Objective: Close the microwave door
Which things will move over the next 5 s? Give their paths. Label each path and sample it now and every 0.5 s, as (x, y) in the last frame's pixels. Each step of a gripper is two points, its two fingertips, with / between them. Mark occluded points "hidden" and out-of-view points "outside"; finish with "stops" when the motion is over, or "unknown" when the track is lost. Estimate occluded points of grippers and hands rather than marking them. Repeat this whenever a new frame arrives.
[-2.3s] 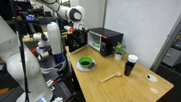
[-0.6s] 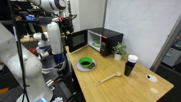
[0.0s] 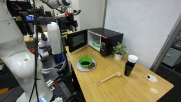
red and black microwave door: (78, 40) (78, 40) (78, 40) (78, 40) (78, 40) (78, 40) (78, 40) (78, 41) (80, 41) (84, 42) (85, 42)
gripper: (76, 31)/(70, 31) (76, 31)/(70, 30) (76, 31)/(70, 30) (77, 30)/(71, 30) (73, 31)/(67, 30) (73, 31)/(67, 30) (75, 31)/(70, 30) (76, 32)/(71, 31) (78, 34)/(73, 33) (80, 33)/(75, 33) (81, 33)/(76, 33)

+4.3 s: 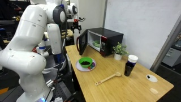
red and black microwave door: (83, 42) (85, 42) (87, 42) (88, 42) (89, 42) (89, 42) (90, 42) (90, 42) stops
gripper: (79, 33)/(74, 33) (80, 33)/(75, 33) (85, 35)/(79, 35) (86, 38)/(80, 38) (87, 37)/(81, 38) (89, 37)/(83, 38) (92, 37)/(86, 37) (93, 36)/(87, 37) (91, 36)/(86, 36) (88, 36)/(84, 35) (91, 37)/(88, 35)

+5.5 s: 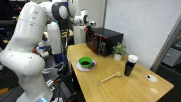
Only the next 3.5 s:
gripper: (93, 37)/(89, 35) (95, 35)/(91, 34) (95, 34)/(91, 33) (95, 34)/(91, 33) (91, 36)/(87, 35) (82, 36)/(77, 36) (80, 35)/(75, 34) (78, 34)/(72, 34)

